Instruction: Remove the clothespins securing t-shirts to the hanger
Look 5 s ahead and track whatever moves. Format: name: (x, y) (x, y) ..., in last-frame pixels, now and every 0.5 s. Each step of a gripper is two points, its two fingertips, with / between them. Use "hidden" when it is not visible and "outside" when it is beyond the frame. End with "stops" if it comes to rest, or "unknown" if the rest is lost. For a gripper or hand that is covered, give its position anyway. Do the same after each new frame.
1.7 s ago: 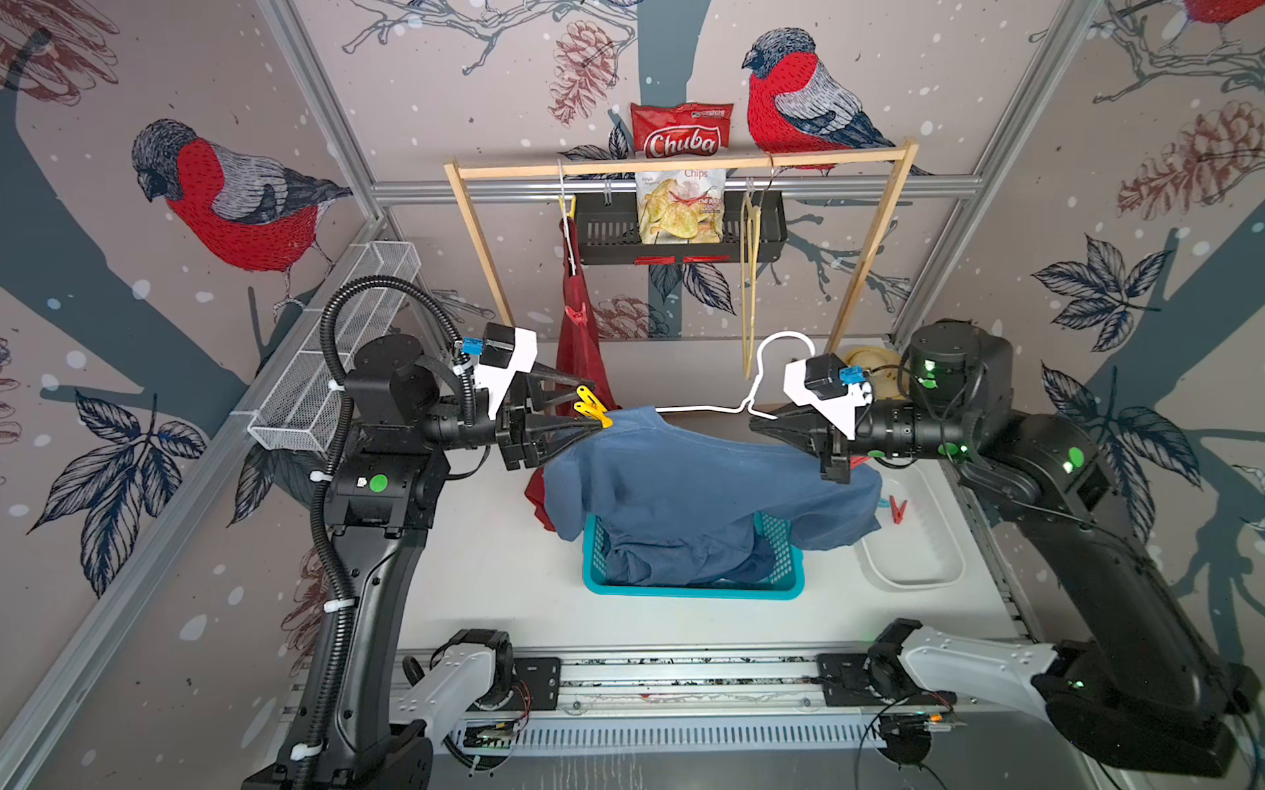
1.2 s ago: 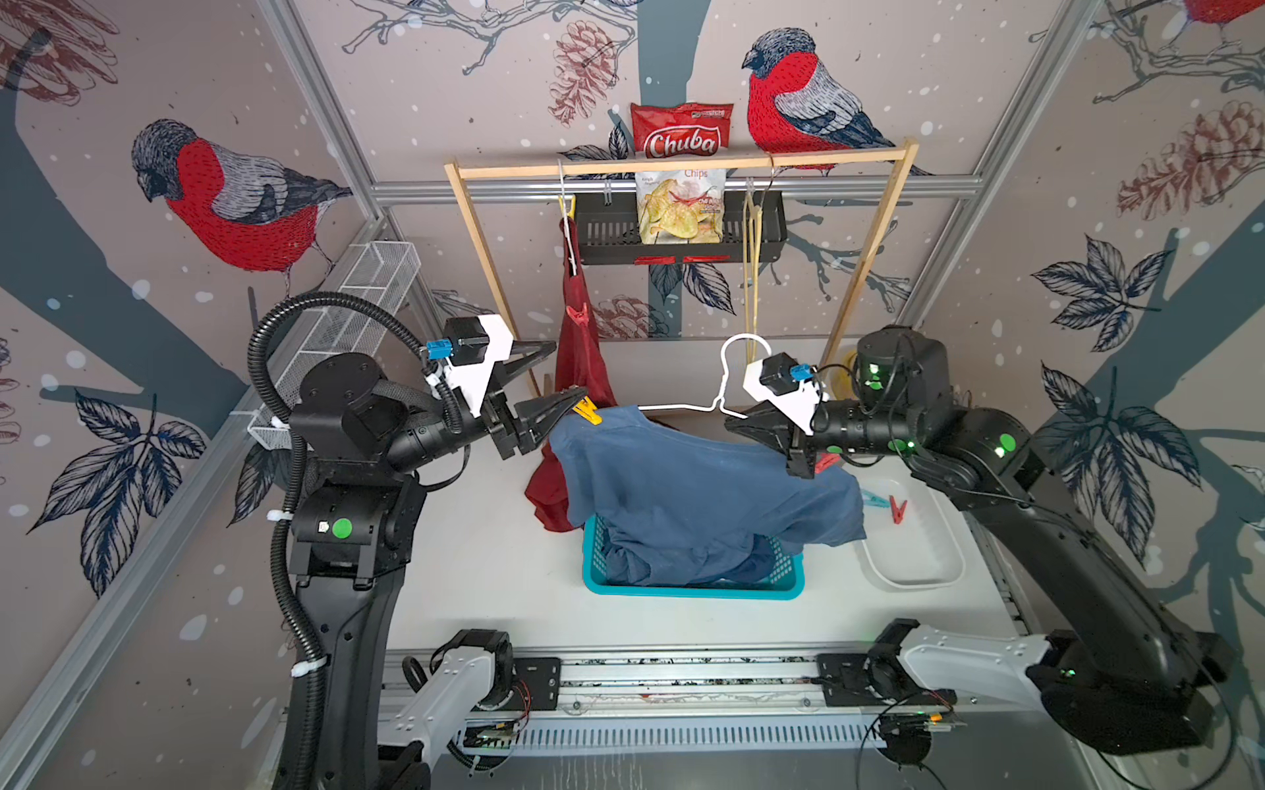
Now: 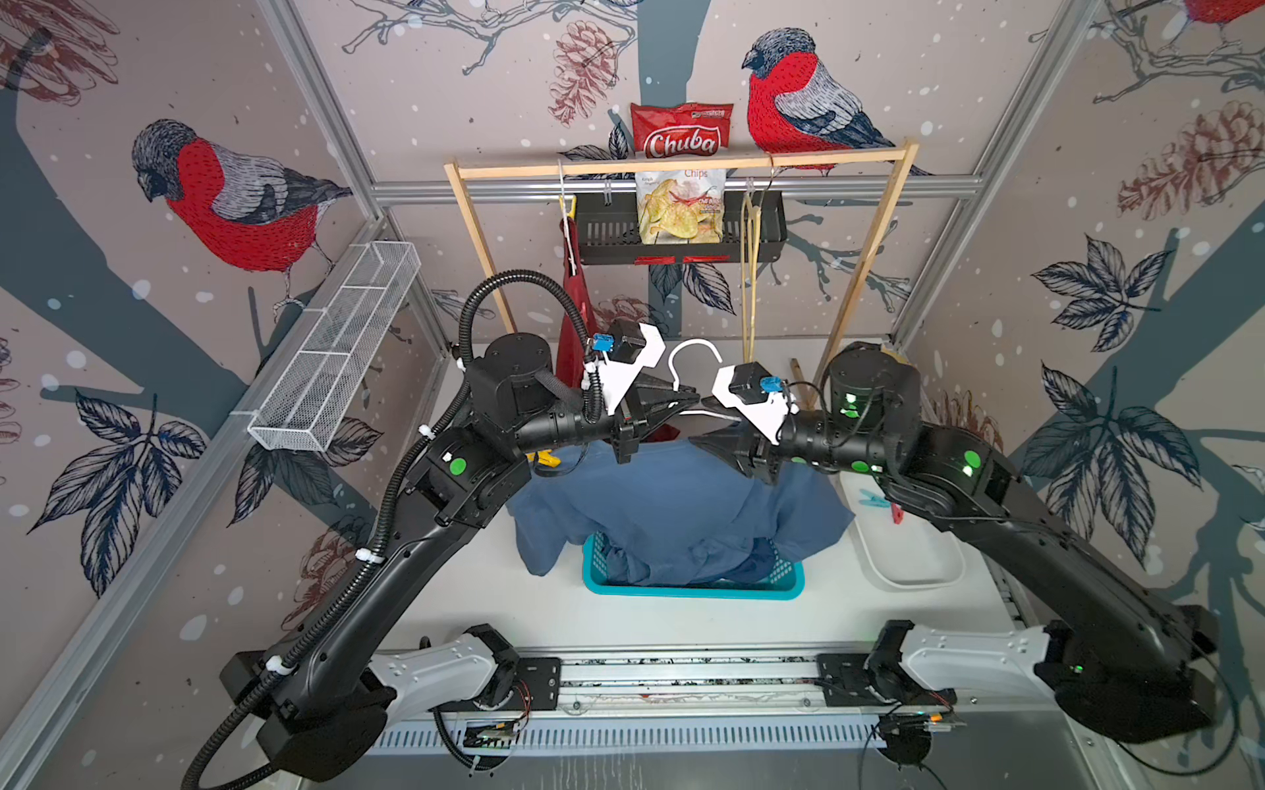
blue t-shirt: (678, 508) (646, 496) (654, 500) (649, 498) (646, 499) (645, 498) (638, 496) (640, 496) (644, 491) (669, 477) (684, 492)
white wire hanger: (668, 415) (632, 411) (632, 417) (632, 413) (632, 414) (632, 413) (630, 409) (630, 411) (635, 403) (678, 380) (704, 391)
yellow clothespin: (544, 458) (506, 440) (507, 439) (507, 437) (507, 439) (509, 440) (512, 446) (512, 446) (514, 441) (552, 417) (588, 420)
red clothespin: hidden (753, 429) (755, 439) (753, 438) (755, 443) (773, 421) hidden (889, 492) stops
robot's left gripper: (695, 394)/(696, 396) (655, 389)/(655, 391) (654, 399)/(654, 401) (654, 394)/(654, 397) (654, 395)/(655, 398) (654, 396)/(654, 398) (650, 392)/(651, 394) (650, 391)/(651, 393) (652, 388)/(652, 390) (699, 359)/(700, 361) (739, 373)/(740, 376)
robot's right gripper: (691, 439)/(702, 406) (765, 411)/(787, 360) (753, 445)/(758, 398) (744, 439)/(745, 425) (748, 425)/(748, 422) (765, 407)/(766, 404) (870, 385)/(873, 385) (891, 463)/(910, 474) (874, 413)/(903, 424) (840, 357)/(869, 342) (743, 419)/(765, 383)

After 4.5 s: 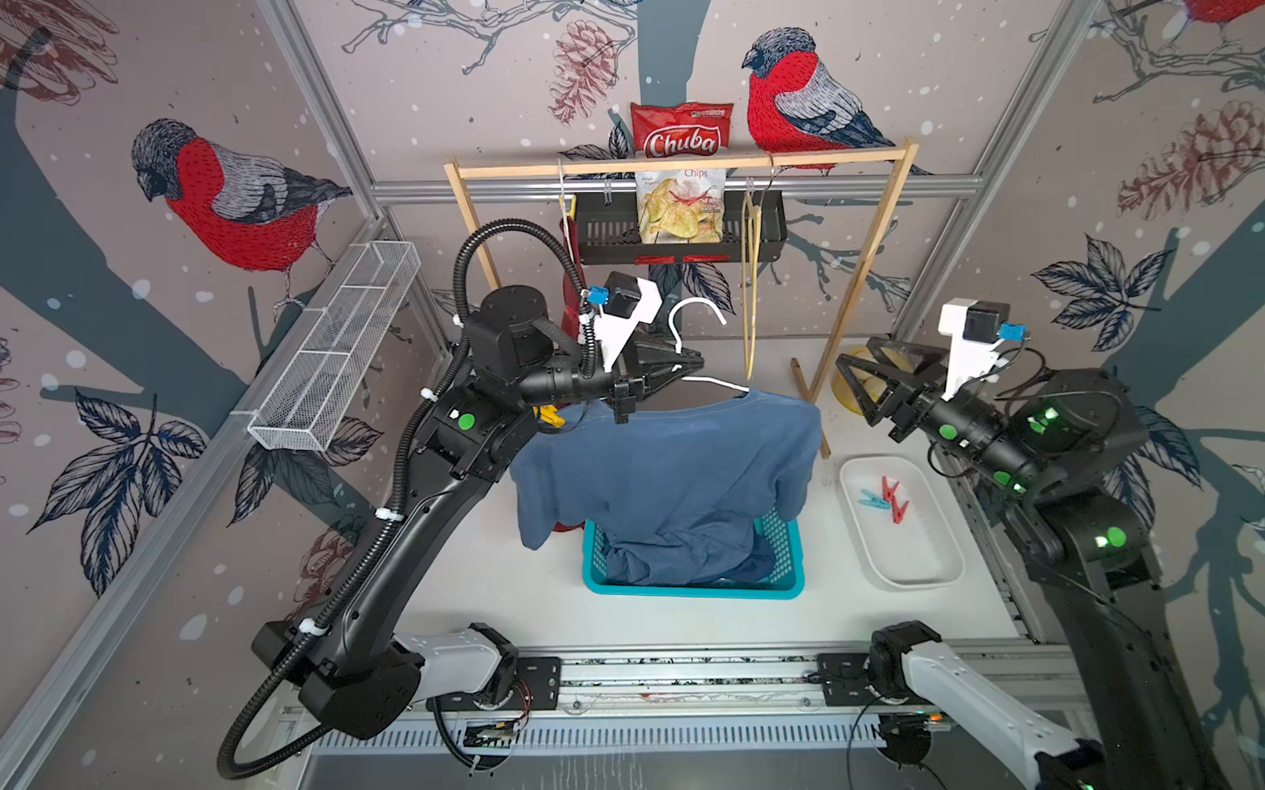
blue t-shirt: (668, 476) (684, 492) (682, 494) (690, 492) (697, 495) (698, 496) (699, 493) (702, 486) (702, 495) (691, 518) (688, 525)
white wire hanger: (676, 379) (704, 391) (712, 395) (714, 415) (736, 422) (734, 423) (731, 419) (729, 408) (718, 418) (675, 448) (678, 478)
yellow clothespin: (550, 417) (587, 421) (595, 415) hidden (601, 409) (601, 411) (597, 402) (584, 369) (546, 353) (556, 407) (580, 442)
robot's left gripper: (699, 359)/(699, 361) (739, 373)/(740, 376) (746, 379)/(747, 381) (665, 336)/(685, 385) (589, 362)/(604, 412) (603, 387)/(604, 421) (604, 405)/(604, 410) (587, 365)/(589, 370) (543, 342)/(548, 345) (545, 394)/(549, 393) (570, 434)/(574, 433)
robot's right gripper: (841, 357)/(869, 342) (743, 419)/(765, 383) (733, 407)/(735, 403) (734, 424)/(735, 421) (757, 437)/(758, 434) (756, 438)/(757, 435) (754, 433)/(755, 430) (757, 420)/(758, 417) (746, 435)/(746, 432) (676, 460)/(679, 456) (674, 446)/(696, 429)

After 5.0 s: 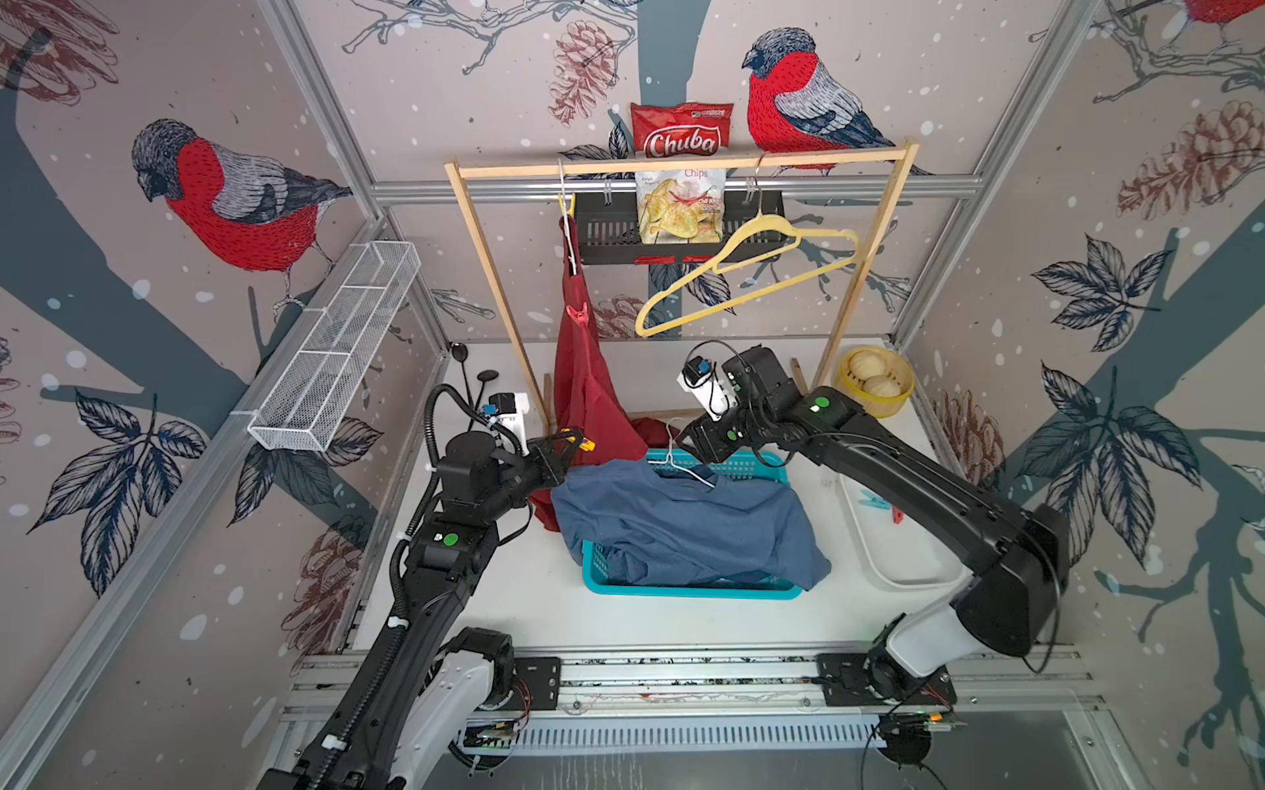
yellow clothespin: (581, 444) (632, 458) (655, 457) (669, 447) (725, 421) (897, 417) hidden (864, 521) stops
robot's left gripper: (574, 435)/(577, 435) (629, 452)/(632, 451) (654, 450)/(657, 450) (662, 448)/(665, 448) (659, 437)/(684, 440) (646, 425)/(675, 433) (643, 432)/(672, 444) (651, 437)/(677, 448) (654, 435)/(678, 442) (617, 443)/(645, 449) (615, 441)/(644, 446)
robot's right gripper: (677, 444)/(699, 427) (662, 484)/(686, 457) (652, 468)/(675, 446) (659, 464)/(662, 460) (714, 440)/(719, 437) (875, 434)/(882, 437) (881, 488)/(899, 503) (855, 457)/(880, 472) (692, 446)/(717, 439) (674, 476)/(696, 464) (680, 479)/(682, 477)

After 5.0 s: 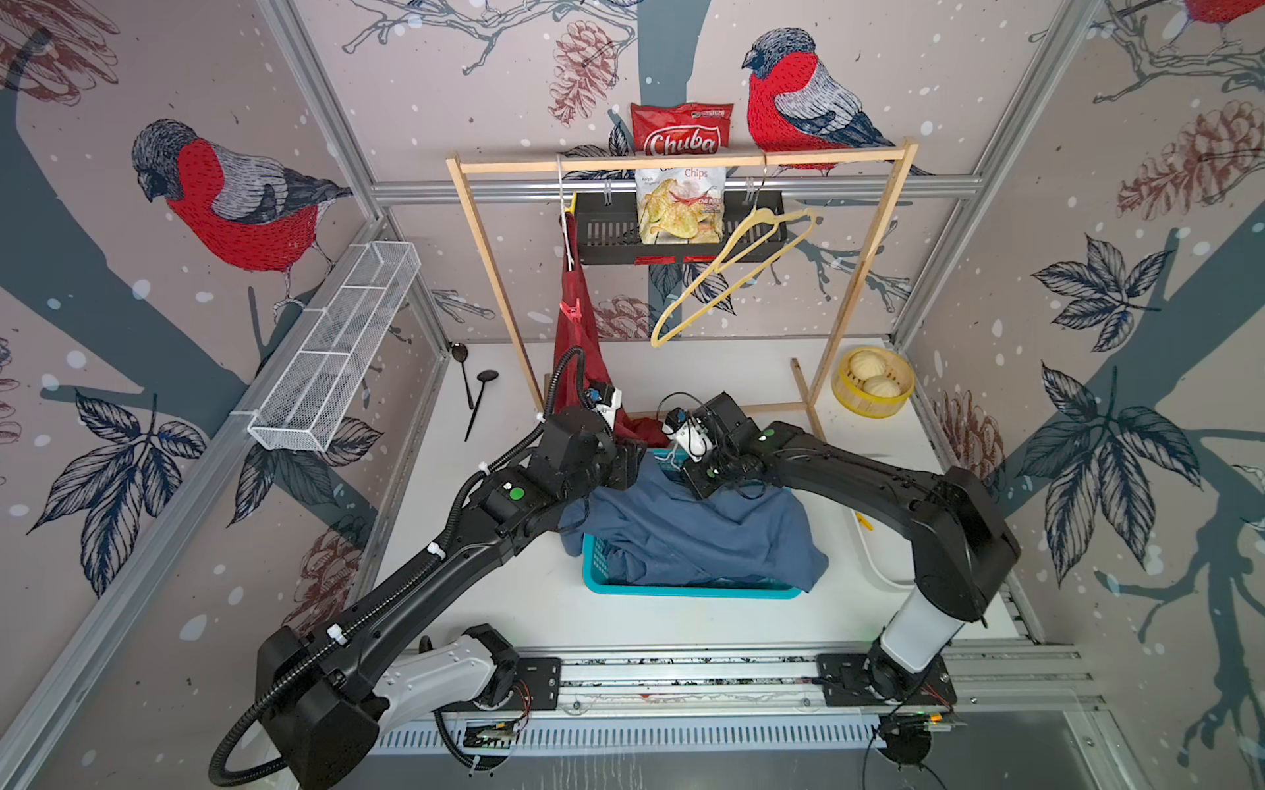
blue t-shirt: (692, 527) (696, 524) (701, 520) (693, 511) (682, 500) (672, 490) (667, 484) (669, 491) (677, 487) (690, 471) (702, 465)
white wire hanger: (680, 480) (684, 459) (689, 439) (677, 425) (662, 412) (651, 402) (648, 398) (654, 402) (677, 398) (713, 385) (736, 382)
robot's left gripper: (615, 441)/(644, 446) (605, 420)/(636, 427) (674, 408)/(700, 434) (671, 383)/(698, 403) (695, 382)/(698, 384) (673, 371)/(675, 373) (676, 367)/(677, 369) (685, 373)/(687, 376) (691, 369)/(692, 371) (635, 339)/(669, 386) (544, 355)/(594, 383)
robot's right gripper: (680, 479)/(682, 477) (686, 460)/(687, 458) (701, 441)/(703, 439) (695, 435)/(696, 432) (687, 430)/(688, 427) (704, 414)/(739, 372) (771, 383)/(811, 348) (713, 431)/(735, 384) (715, 423)/(715, 421) (763, 421)/(764, 418) (790, 426)/(791, 423)

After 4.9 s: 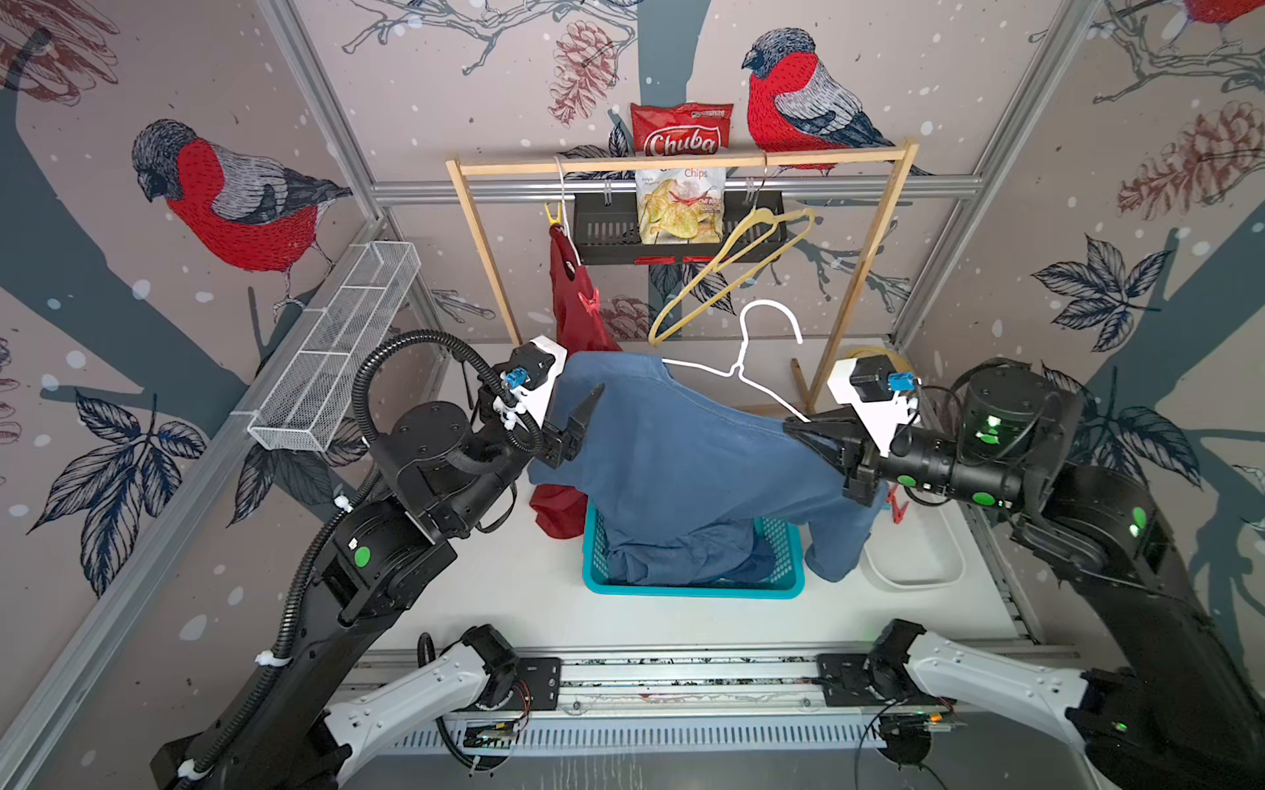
blue t-shirt: (700, 466) (711, 463) (712, 462) (721, 465) (725, 477) (727, 486) (719, 482) (709, 471) (716, 476) (721, 486) (726, 496)
white wire hanger: (733, 381) (748, 384) (756, 384) (782, 389) (766, 399) (756, 411) (764, 412) (783, 408) (788, 417) (775, 426) (762, 435)
robot's left gripper: (550, 353)/(600, 383) (576, 378)/(611, 402) (564, 365)/(566, 366) (531, 364)/(533, 365) (528, 375)/(561, 397) (564, 389)/(584, 418) (565, 378)/(568, 381) (543, 357)/(545, 358) (543, 362)/(545, 363) (546, 379)/(576, 414) (593, 393)/(610, 437)
robot's right gripper: (786, 426)/(787, 423) (805, 432)/(807, 429) (813, 431)/(814, 428) (835, 439)/(836, 436) (815, 445)/(816, 441) (811, 458)/(812, 455) (822, 458)/(823, 454) (848, 458)/(850, 454) (858, 467)/(859, 463) (816, 467)/(817, 464) (813, 480)/(813, 476)

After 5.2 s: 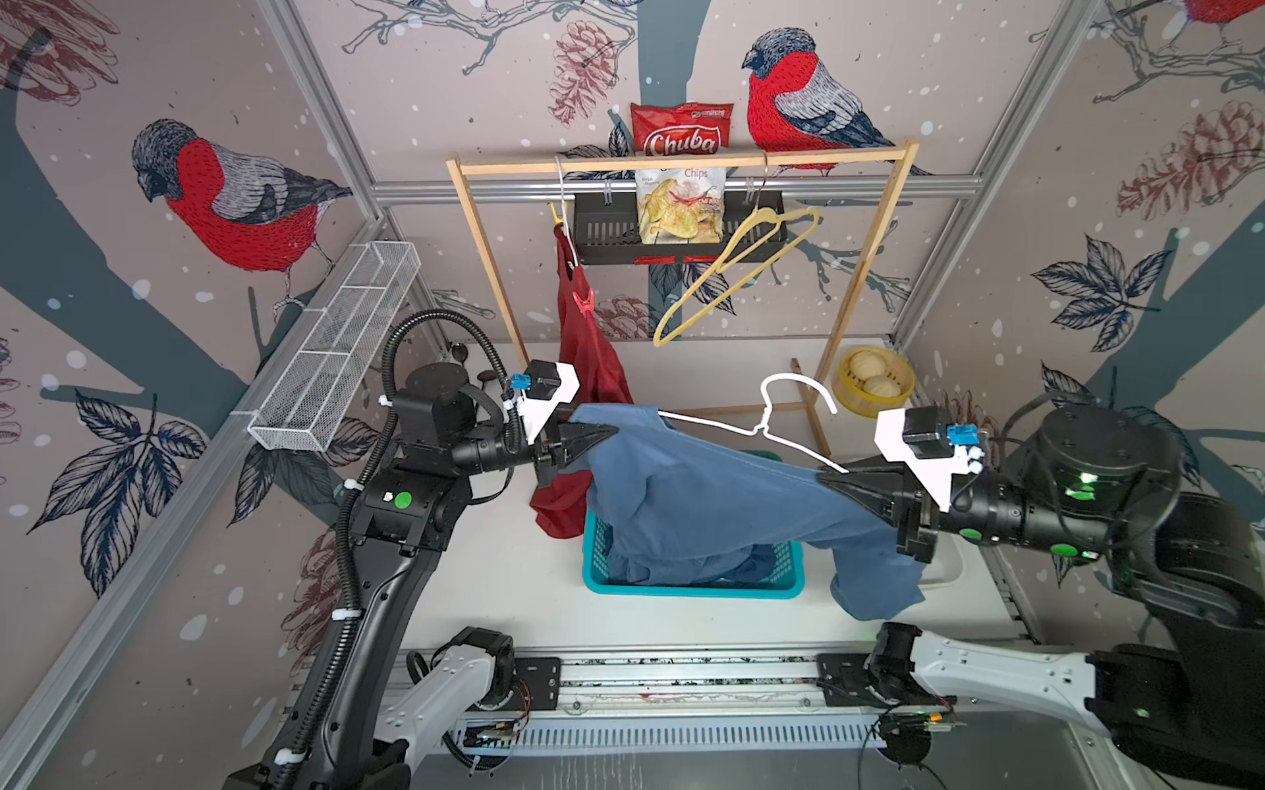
blue t-shirt: (727, 500) (735, 478) (753, 472) (738, 487) (722, 503) (712, 497) (703, 485) (694, 474) (701, 475) (705, 478) (699, 468)
white wire hanger: (757, 438) (804, 417) (842, 415) (787, 426) (732, 436) (720, 422) (719, 401) (718, 379) (722, 364) (730, 372) (733, 371)
robot's left gripper: (611, 413)/(616, 428) (554, 359)/(556, 360) (552, 372)/(554, 373) (538, 360)/(571, 395) (593, 398)/(612, 438) (603, 404)/(605, 407) (604, 400)/(606, 403) (576, 382)/(578, 384) (613, 395)/(615, 397) (612, 399)/(614, 401) (579, 379)/(604, 401)
robot's right gripper: (819, 478)/(820, 474) (869, 466)/(871, 462) (891, 465)/(892, 462) (837, 470)/(838, 467) (795, 473)/(796, 469) (752, 434)/(756, 426) (729, 436)/(732, 424) (751, 409)/(752, 407) (758, 416)/(759, 414) (772, 413)/(774, 411) (779, 420)/(780, 418)

